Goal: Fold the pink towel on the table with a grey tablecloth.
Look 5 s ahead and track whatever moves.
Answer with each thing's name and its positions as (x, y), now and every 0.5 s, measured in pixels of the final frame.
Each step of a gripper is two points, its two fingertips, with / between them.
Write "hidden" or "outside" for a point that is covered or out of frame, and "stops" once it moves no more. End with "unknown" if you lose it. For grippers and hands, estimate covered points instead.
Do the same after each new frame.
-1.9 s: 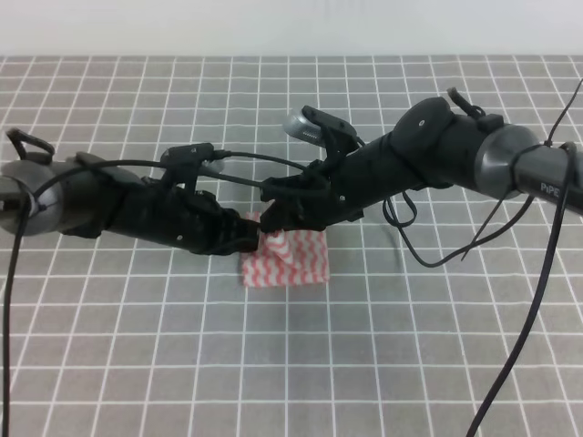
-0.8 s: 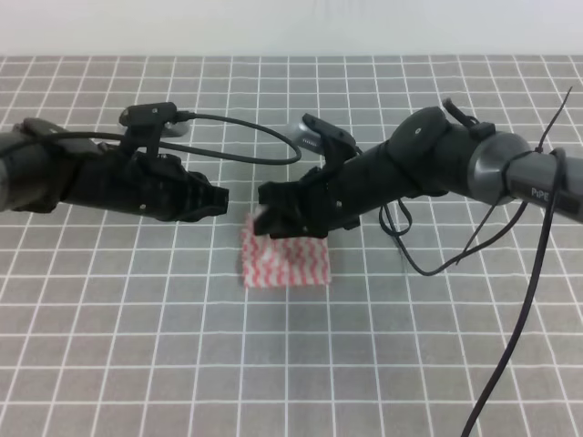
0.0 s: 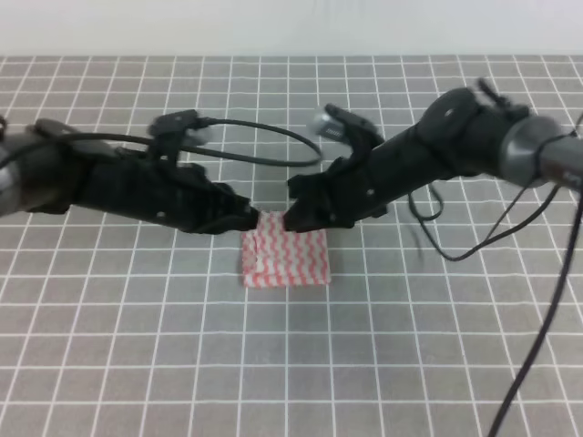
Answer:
left gripper: (254, 226)/(259, 214) (284, 258)/(288, 241) (268, 267)/(277, 249) (256, 262)/(268, 245) (259, 204)/(270, 189) (259, 225)/(270, 211) (256, 218)/(267, 206) (267, 249)/(273, 224) (261, 280)/(271, 252) (217, 263)/(227, 220) (174, 246)/(182, 187)
right gripper: (285, 227)/(291, 186) (312, 252)/(306, 209) (312, 256)/(305, 212) (314, 264)/(306, 219) (311, 213)/(305, 176) (310, 222)/(301, 185) (325, 221)/(319, 179) (301, 240)/(293, 195) (297, 274)/(282, 230) (312, 248)/(299, 205) (326, 222)/(316, 180)

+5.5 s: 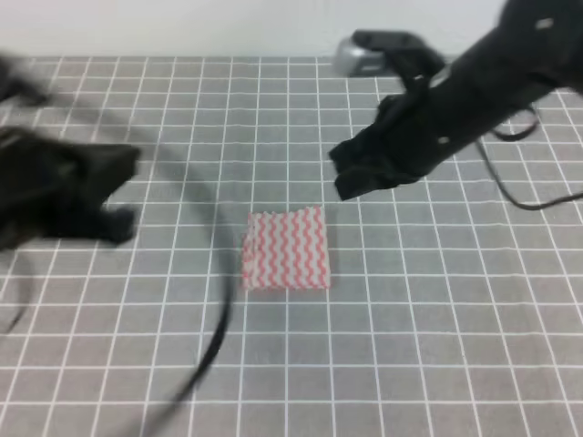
left gripper: (130, 229)/(138, 155) (24, 308)/(27, 290) (25, 371)/(20, 355) (42, 386)/(35, 371) (59, 402)/(51, 387) (69, 412)/(60, 397) (70, 412)/(60, 398) (70, 412)/(60, 397) (65, 409)/(55, 395) (40, 401)/(31, 388) (14, 414)/(8, 401)
right gripper: (341, 196)/(332, 155) (439, 180)/(435, 164) outside outside outside outside outside outside outside outside outside

